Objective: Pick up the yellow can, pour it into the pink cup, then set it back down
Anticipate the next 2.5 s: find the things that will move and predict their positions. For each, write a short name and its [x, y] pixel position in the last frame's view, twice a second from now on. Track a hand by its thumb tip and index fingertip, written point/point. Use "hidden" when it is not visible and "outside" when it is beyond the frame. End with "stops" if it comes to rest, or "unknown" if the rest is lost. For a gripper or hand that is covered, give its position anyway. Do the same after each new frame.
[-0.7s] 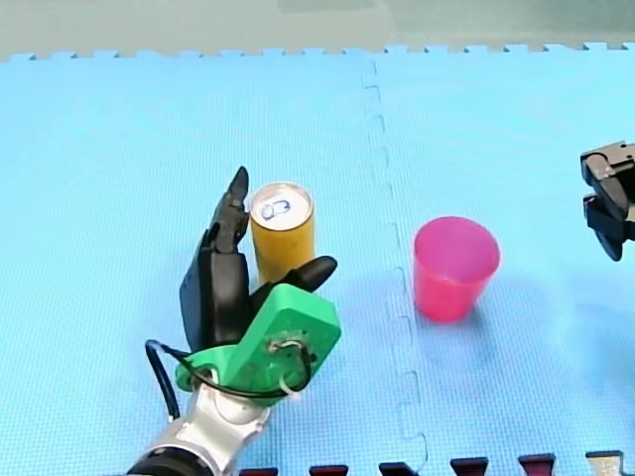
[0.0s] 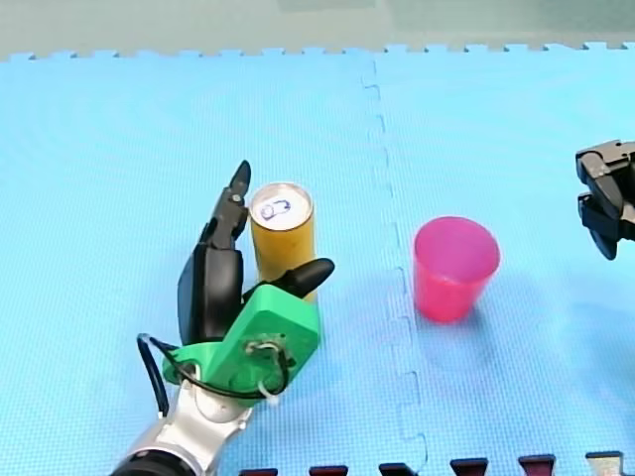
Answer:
left robot hand: [330, 264]/[246, 163] [317, 276]/[252, 172] [303, 285]/[246, 174] [300, 291]/[242, 179] [297, 294]/[241, 180] [294, 295]/[240, 182]
right robot hand: [610, 257]/[617, 217] [608, 257]/[616, 216] [604, 257]/[612, 216] [599, 258]/[607, 217] [589, 261]/[598, 219] [574, 263]/[586, 220]

